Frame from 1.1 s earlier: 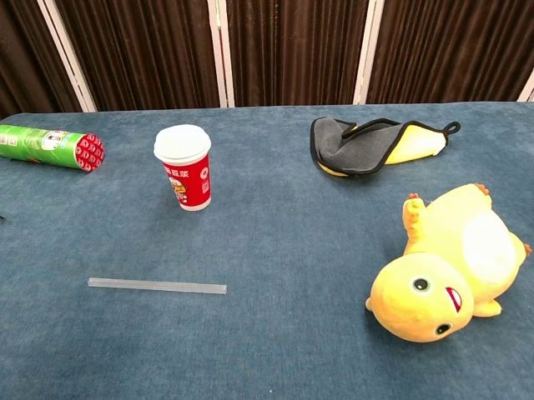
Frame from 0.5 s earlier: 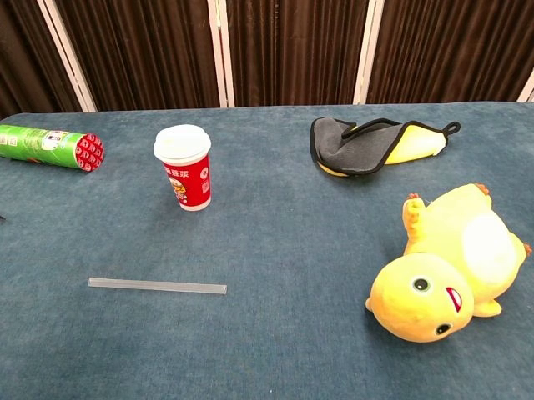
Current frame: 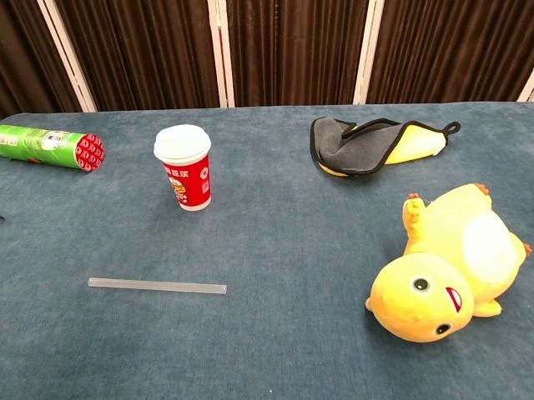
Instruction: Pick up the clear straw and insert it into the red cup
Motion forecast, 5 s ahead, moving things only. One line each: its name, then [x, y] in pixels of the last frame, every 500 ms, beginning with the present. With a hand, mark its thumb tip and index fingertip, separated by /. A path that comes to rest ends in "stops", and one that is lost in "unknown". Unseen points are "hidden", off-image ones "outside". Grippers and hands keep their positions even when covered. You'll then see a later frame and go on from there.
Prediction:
clear straw: [158, 286] [158, 286] [158, 286] [158, 286] [158, 286] [157, 286] [153, 277] [140, 238] [154, 167] [174, 70] [165, 48]
left robot hand: outside outside [67, 249]/[81, 226] [131, 272]/[145, 250] [157, 293]/[170, 273] [173, 297]/[185, 279] [171, 286]/[179, 275] [160, 243]/[168, 233] [164, 166]/[169, 157] [180, 67]/[184, 54] [172, 34]/[173, 23]

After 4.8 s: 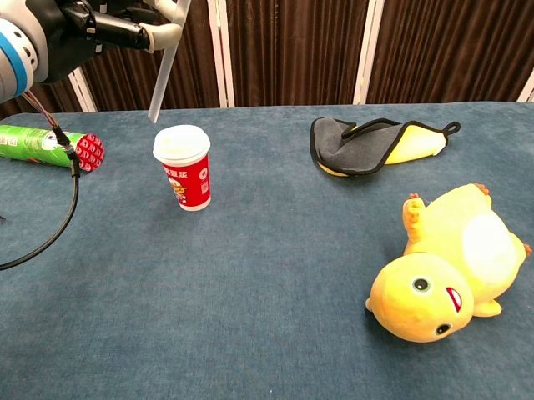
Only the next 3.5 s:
clear straw: [172, 47] [155, 49] [176, 55] [180, 66] [181, 77] [174, 121] [170, 150] [171, 152]
left robot hand: [180, 31]/[181, 20] [160, 38]/[160, 28] [182, 46]/[183, 36] [184, 60]/[185, 50] [185, 71]/[186, 61] [180, 94]/[180, 73] [158, 100]/[159, 66] outside

